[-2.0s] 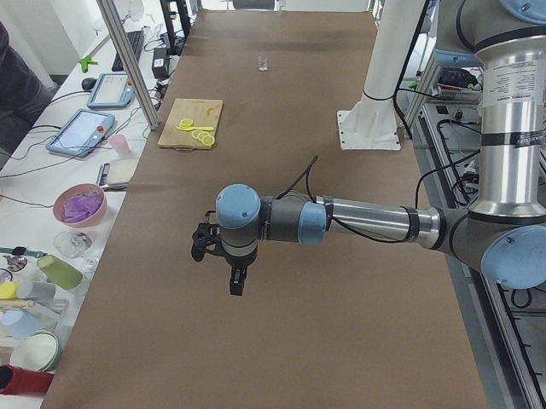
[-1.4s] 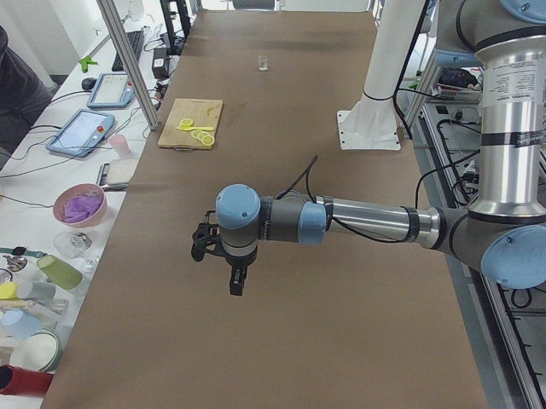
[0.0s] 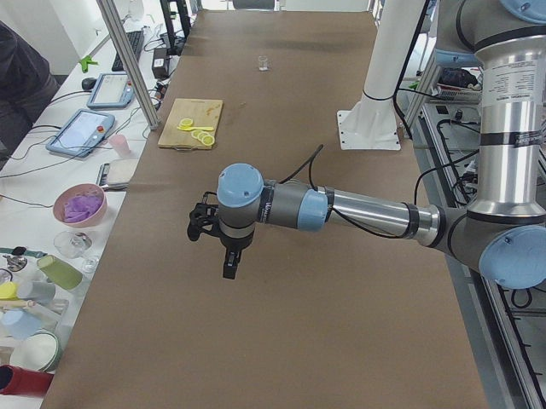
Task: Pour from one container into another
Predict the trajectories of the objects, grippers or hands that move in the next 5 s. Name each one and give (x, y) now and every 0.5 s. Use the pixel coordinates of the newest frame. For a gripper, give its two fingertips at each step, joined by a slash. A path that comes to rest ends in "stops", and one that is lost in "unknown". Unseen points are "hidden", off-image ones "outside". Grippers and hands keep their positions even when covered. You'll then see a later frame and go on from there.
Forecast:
robot's left gripper: (231, 274)/(239, 243) (230, 272)/(238, 242) (231, 268)/(239, 237) (232, 260)/(240, 230) (238, 248)/(244, 218) (241, 235)/(246, 207) (249, 211)/(252, 185) (258, 193)/(260, 167) (259, 184)/(259, 160) stops

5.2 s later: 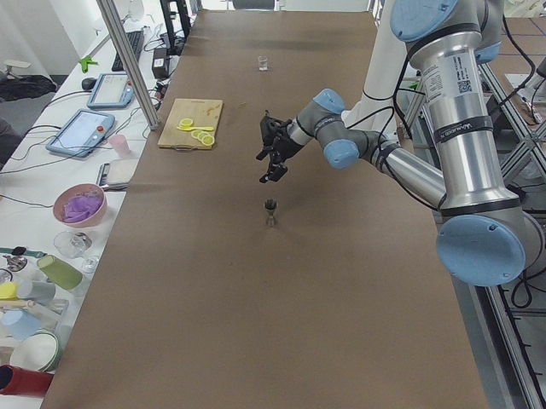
robot's left gripper: (261, 182)/(258, 161) (270, 184)/(266, 164) (276, 194)/(272, 174) (278, 204)/(275, 184) (278, 213)/(275, 193) (278, 214)/(276, 194) (278, 216)/(276, 196) (278, 220)/(276, 200) (278, 221)/(276, 202) (277, 222)/(275, 203) (275, 226)/(273, 207)
robot's right gripper: outside outside (265, 4)/outside (263, 15)/(254, 8) (264, 23)/(254, 16) (263, 31)/(253, 24) (259, 40)/(249, 34) (261, 45)/(252, 40) (264, 52)/(255, 47) (266, 58)/(257, 52) (268, 63)/(259, 57)

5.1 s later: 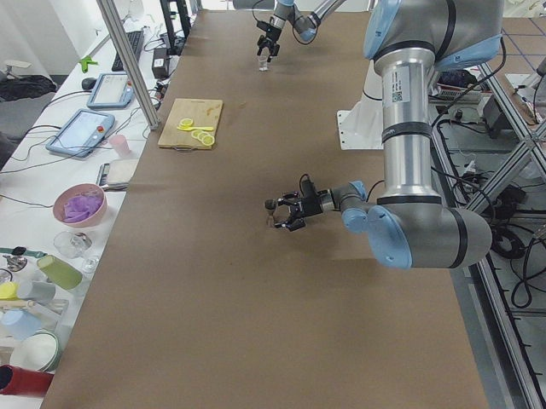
small clear glass: (263, 63) (263, 63) (263, 63) (263, 63) (263, 63) (263, 63) (263, 63) (262, 63) (261, 61) (258, 59) (244, 60)
robot's left gripper: (274, 225)/(272, 206) (272, 219)/(271, 201) (271, 223)/(271, 204) (271, 222)/(271, 204) (269, 222)/(269, 206) (268, 219)/(268, 208) (267, 219)/(267, 210) (267, 220)/(267, 212) (267, 219)/(267, 211) (267, 217)/(267, 212) (266, 214)/(267, 210)
robot's right gripper: (268, 64)/(259, 57) (268, 68)/(259, 61) (268, 69)/(259, 63) (266, 70)/(258, 65) (265, 69)/(258, 65) (265, 67)/(258, 62) (265, 66)/(257, 62) (264, 67)/(256, 63) (262, 67)/(256, 63) (257, 64)/(252, 60) (244, 64)/(238, 62)

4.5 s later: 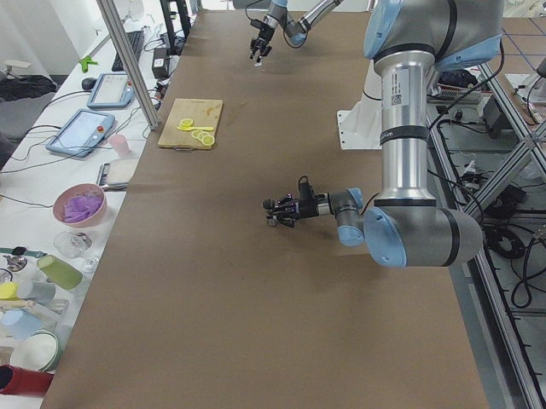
steel jigger: (270, 212) (270, 209) (269, 193) (267, 175) (265, 159) (259, 144) (250, 119) (244, 110) (239, 102) (236, 95) (236, 91)
small clear glass: (258, 59) (243, 60) (236, 57) (229, 54) (226, 51) (229, 48) (232, 45) (238, 47) (243, 50) (248, 52) (249, 54)
robot's left gripper: (267, 217)/(267, 212) (266, 214)/(267, 210) (266, 201)/(266, 196) (263, 179)/(264, 175) (262, 161)/(263, 157) (255, 149)/(256, 146) (244, 121)/(245, 119) (237, 105)/(238, 103) (234, 101)/(235, 100) (231, 99)/(233, 98) (231, 91)/(232, 90)
robot's right gripper: (257, 64)/(252, 60) (243, 64)/(238, 62) (231, 63)/(224, 60) (225, 63)/(217, 59) (227, 56)/(219, 53) (230, 54)/(221, 50) (233, 51)/(225, 47) (236, 57)/(227, 54) (242, 59)/(232, 56) (251, 62)/(241, 59) (253, 65)/(242, 62)

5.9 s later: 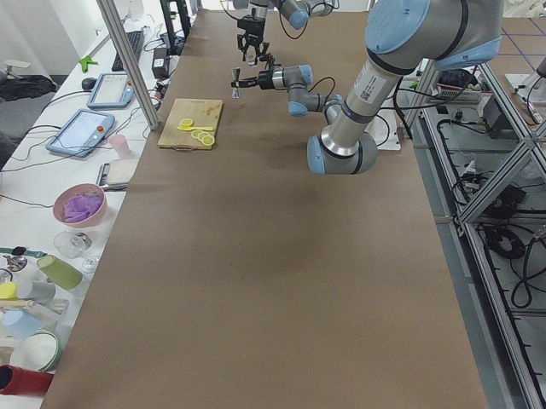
small clear glass: (252, 57) (253, 49) (250, 46) (242, 48) stops
robot's right gripper: (255, 66)/(245, 63) (258, 57)/(248, 54) (255, 54)/(245, 51) (245, 57)/(235, 54) (239, 60)/(229, 56) (240, 58)/(230, 55) stops

